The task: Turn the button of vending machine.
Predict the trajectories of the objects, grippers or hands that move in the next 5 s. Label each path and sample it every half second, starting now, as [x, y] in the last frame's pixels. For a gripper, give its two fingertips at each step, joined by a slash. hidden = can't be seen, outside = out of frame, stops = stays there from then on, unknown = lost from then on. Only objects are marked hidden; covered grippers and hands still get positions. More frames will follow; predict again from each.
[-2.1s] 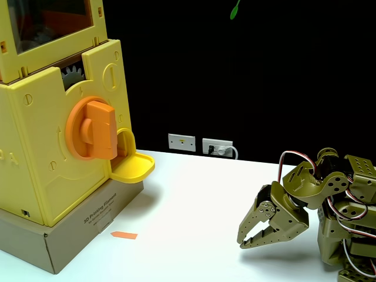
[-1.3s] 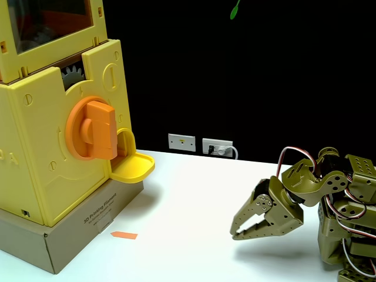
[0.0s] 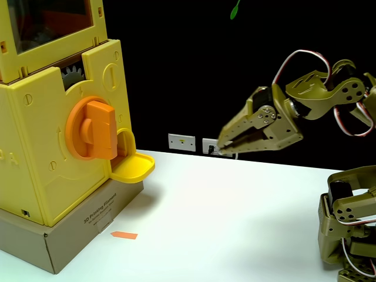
gripper: [212, 150]/[212, 150] [180, 146]/[180, 146] [167, 153]/[166, 153] [149, 143]/[132, 153] [124, 129]/[105, 135] [109, 130]/[93, 134] [104, 131]/[93, 134] [106, 125]/[98, 127] [106, 128]/[102, 128] [104, 132]/[101, 130] [99, 141]/[99, 134]

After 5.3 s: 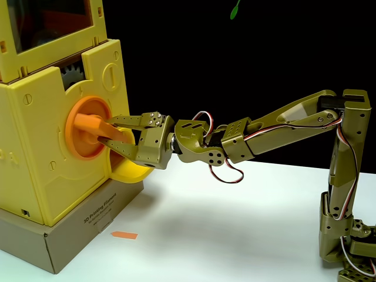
gripper: [97, 142]/[99, 135] [97, 135]/[100, 132] [98, 136]/[106, 130] [122, 145]/[129, 135] [178, 136]/[167, 102] [145, 126]/[124, 128] [123, 129]/[103, 137] [107, 128]/[91, 135] [104, 128]/[95, 132] [102, 128]/[99, 130] [102, 130]/[99, 127]

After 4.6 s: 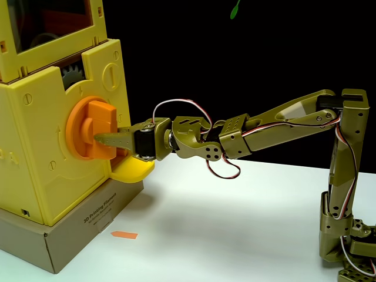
gripper: [103, 129]/[99, 130] [102, 131]/[99, 127] [100, 131]/[101, 124] [102, 120]/[105, 116] [103, 115]/[107, 113] [106, 112]/[117, 106] [169, 120]/[171, 97] [210, 176]/[205, 165] [234, 205]/[234, 205] [243, 227]/[242, 226] [247, 242]/[247, 242]

